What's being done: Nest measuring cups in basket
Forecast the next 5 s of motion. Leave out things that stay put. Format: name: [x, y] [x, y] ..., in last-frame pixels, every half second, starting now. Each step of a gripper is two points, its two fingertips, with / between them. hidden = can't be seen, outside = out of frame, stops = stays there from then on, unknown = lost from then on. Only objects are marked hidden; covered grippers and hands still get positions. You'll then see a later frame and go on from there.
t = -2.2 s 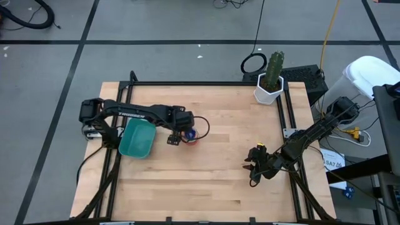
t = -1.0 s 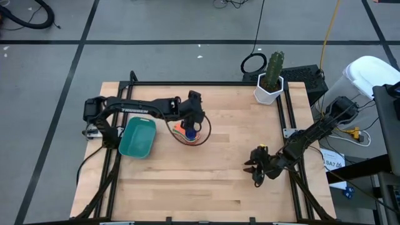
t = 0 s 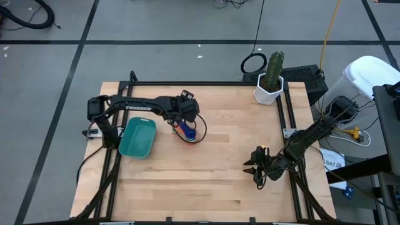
robot's left gripper: [187, 102]/[183, 111] [184, 111]/[181, 117] [190, 104]/[188, 113] [187, 112]/[184, 119] [179, 118]/[177, 123] [177, 121]/[175, 126] [176, 114]/[174, 119] [179, 117]/[178, 127] [181, 120]/[179, 135] [186, 128]/[183, 144] [189, 133]/[185, 148]

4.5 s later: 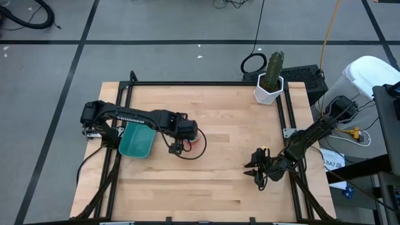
nested colorful measuring cups: [190, 136] hidden hidden hidden hidden hidden hidden hidden [194, 129] [194, 129] [193, 133]
robot's left gripper: [186, 128]/[183, 144] [189, 133]/[185, 148] [192, 134]/[188, 149] [192, 135]/[189, 149] [194, 135]/[191, 147] [196, 138]/[194, 145] [195, 142]/[194, 144] [195, 139]/[194, 145] [195, 131]/[193, 144] [194, 135]/[192, 146] [192, 139]/[190, 151]

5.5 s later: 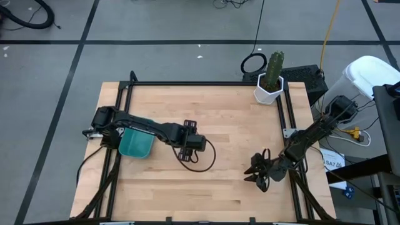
robot's left gripper: [194, 134]/[192, 147] [180, 120]/[177, 132] [182, 123]/[177, 136] [181, 123]/[177, 138] [183, 125]/[179, 140] [182, 126]/[178, 140] [181, 130]/[179, 137] [181, 131]/[179, 138] stops

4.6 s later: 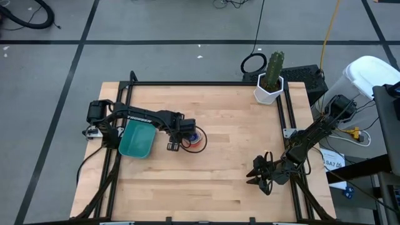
nested colorful measuring cups: [192, 138] [190, 138] [188, 135] [182, 129] [167, 122] [153, 121] [149, 125] [142, 130] [138, 134] stops
robot's left gripper: [180, 133]/[179, 138] [178, 133]/[177, 138] [178, 130]/[177, 135] [170, 125]/[170, 130] [153, 122]/[155, 127] [139, 127]/[143, 132] [138, 133]/[143, 137] [127, 140]/[132, 144] [125, 143]/[130, 145] [129, 145]/[135, 147] [129, 146]/[134, 148]
robot's right gripper: [246, 182]/[246, 177] [246, 182]/[246, 177] [246, 182]/[246, 177] [246, 182]/[246, 177] [247, 182]/[246, 177] [248, 184]/[248, 178] [252, 188]/[251, 182] [256, 192]/[254, 186] stops

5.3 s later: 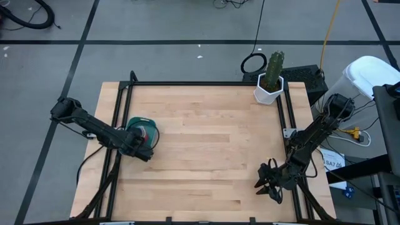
robot's left gripper: [127, 146]/[135, 148] [127, 146]/[135, 148] [127, 140]/[136, 144] [154, 131]/[162, 137] [161, 131]/[168, 137] [158, 130]/[164, 136] [156, 129]/[162, 135] [150, 128]/[156, 134] [158, 126]/[164, 133] [178, 131]/[179, 144] [168, 135]/[167, 146]
robot's right gripper: [256, 194]/[255, 188] [258, 196]/[256, 190] [258, 195]/[256, 190] [257, 195]/[255, 189] [256, 195]/[255, 189] [256, 195]/[255, 190] [256, 195]/[255, 190] [256, 196]/[254, 191] [254, 194]/[252, 188] [243, 176]/[242, 170] [238, 156]/[237, 149]

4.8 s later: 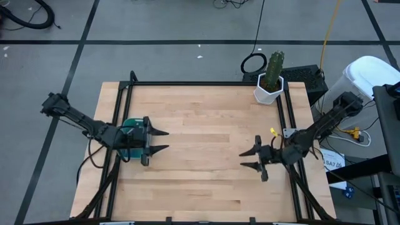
robot's left gripper: [170, 134]/[170, 146] [167, 132]/[166, 142] [168, 126]/[168, 136] [167, 128]/[166, 137] [166, 129]/[166, 135] [166, 135]/[166, 135] [163, 133]/[163, 133] [159, 132]/[159, 132] [159, 133]/[159, 133] [159, 134]/[159, 135] [158, 135]/[158, 136]
robot's right gripper: [241, 163]/[240, 156] [237, 147]/[236, 141] [235, 141]/[235, 135] [237, 138]/[237, 132] [237, 137]/[237, 131] [240, 132]/[240, 132] [242, 133]/[242, 133] [246, 133]/[246, 133] [250, 134]/[250, 134] [250, 134]/[250, 134] [251, 139]/[251, 139]

